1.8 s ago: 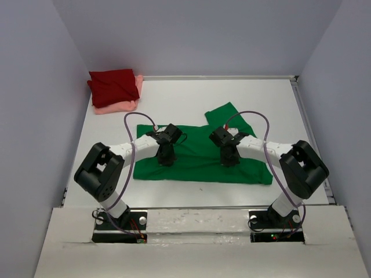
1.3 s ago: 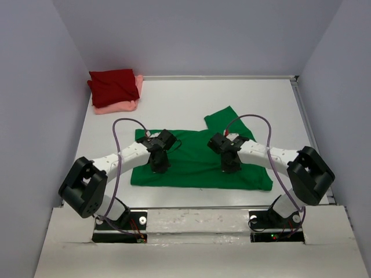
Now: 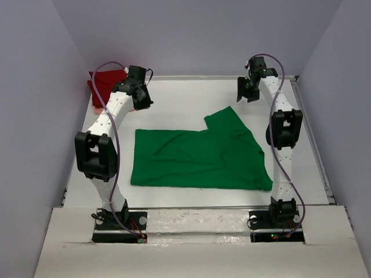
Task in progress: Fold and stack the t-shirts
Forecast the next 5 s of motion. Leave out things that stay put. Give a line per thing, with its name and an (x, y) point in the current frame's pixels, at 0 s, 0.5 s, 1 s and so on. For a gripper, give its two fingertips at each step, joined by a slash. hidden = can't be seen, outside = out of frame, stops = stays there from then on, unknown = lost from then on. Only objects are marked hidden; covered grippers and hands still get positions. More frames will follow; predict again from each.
robot's left gripper: (148, 107)/(148, 107) (148, 111)/(148, 111) (148, 112)/(148, 112) (145, 113)/(145, 113) (132, 119)/(132, 119) (129, 121)/(129, 121) (127, 121)/(127, 121) (130, 130)/(132, 129) (127, 135)/(137, 131) (132, 131)/(142, 127) (134, 130)/(143, 126)
robot's right gripper: (237, 101)/(246, 101) (230, 101)/(239, 102) (228, 108)/(236, 110) (228, 107)/(235, 109) (229, 107)/(233, 108) (228, 108)/(231, 109) (227, 111)/(227, 111) stops

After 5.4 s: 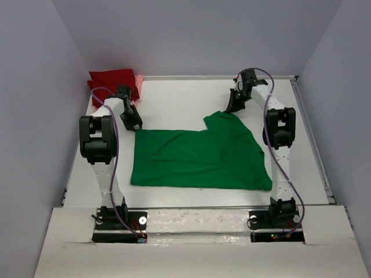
robot's left gripper: (136, 131)/(141, 128) (135, 134)/(140, 132) (138, 133)/(138, 133) (143, 128)/(143, 128) (139, 125)/(139, 125) (136, 129)/(136, 129) (135, 128)/(135, 128) (133, 128)/(133, 128) (137, 133)/(137, 133) (138, 135)/(138, 135) (136, 142)/(136, 142)
robot's right gripper: (226, 113)/(226, 113) (226, 113)/(226, 113) (226, 113)/(226, 113) (232, 110)/(232, 110) (240, 103)/(240, 103) (245, 105)/(245, 105) (250, 105)/(250, 105) (255, 103)/(255, 103) (246, 113)/(246, 113) (244, 118)/(244, 118) (251, 131)/(251, 131)

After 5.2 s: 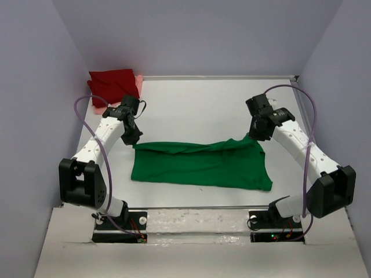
robot's left gripper: (134, 143)/(134, 143) (133, 155)/(133, 155) (132, 160)/(132, 160) (127, 162)/(127, 162) (131, 165)/(131, 165) (131, 172)/(131, 172) (125, 164)/(132, 159) (124, 162)/(132, 156) (128, 155)/(136, 152) (129, 153)/(138, 149) (129, 151)/(138, 148)
robot's right gripper: (256, 138)/(256, 138) (261, 149)/(261, 149) (260, 155)/(260, 155) (255, 155)/(264, 158) (244, 142)/(244, 142) (235, 140)/(235, 140) (236, 139)/(236, 139) (236, 142)/(236, 142) (230, 143)/(237, 143) (221, 154)/(228, 154) (220, 153)/(226, 153)

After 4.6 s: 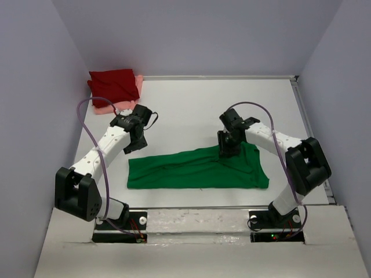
robot's left gripper: (129, 152)/(138, 148) (129, 151)/(138, 148) (130, 151)/(139, 149) (129, 152)/(136, 149) (130, 154)/(138, 151) (147, 166)/(153, 164) (140, 178)/(146, 176) (142, 174)/(147, 172) (143, 169)/(149, 168) stops
robot's right gripper: (219, 157)/(226, 157) (219, 150)/(226, 150) (219, 151)/(225, 151) (221, 151)/(221, 151) (226, 126)/(226, 126) (227, 125)/(227, 125) (226, 126)/(226, 126) (218, 128)/(218, 128) (212, 135)/(212, 135) (204, 149)/(205, 149) (217, 142)/(229, 141)

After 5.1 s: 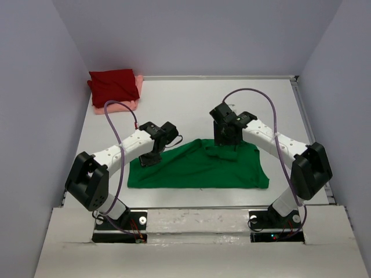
robot's right gripper: (220, 143)/(230, 143) (233, 154)/(241, 155) (233, 152)/(236, 153) (232, 152)/(235, 153) (235, 153)/(238, 154) (236, 156)/(236, 156) (237, 151)/(237, 151) (233, 151)/(239, 152) (234, 152)/(237, 152) (236, 151)/(236, 151) (239, 139)/(239, 139)

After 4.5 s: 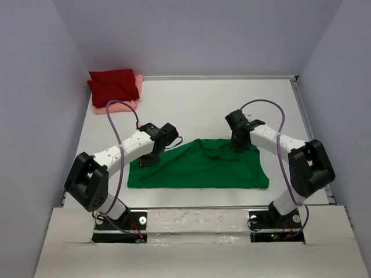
green t-shirt: (204, 166) (204, 166) (204, 166) (204, 166) (204, 166) (204, 166) (204, 161) (206, 141) (208, 125) (207, 122) (208, 88)
robot's left gripper: (141, 167)/(147, 166) (141, 171)/(146, 170) (136, 180)/(142, 178) (137, 181)/(143, 179) (143, 180)/(148, 178) (146, 179)/(146, 179) (151, 143)/(151, 143) (125, 122)/(125, 122) (92, 113)/(92, 113) (110, 63)/(110, 63) (109, 57)/(109, 57)
robot's right gripper: (237, 150)/(237, 150) (239, 138)/(239, 138) (237, 138)/(237, 138) (236, 138)/(236, 138) (236, 138)/(236, 138) (235, 138)/(235, 138) (245, 125)/(245, 125) (292, 90)/(292, 90) (352, 84)/(352, 84) (289, 38)/(289, 38) (292, 36)/(292, 36)

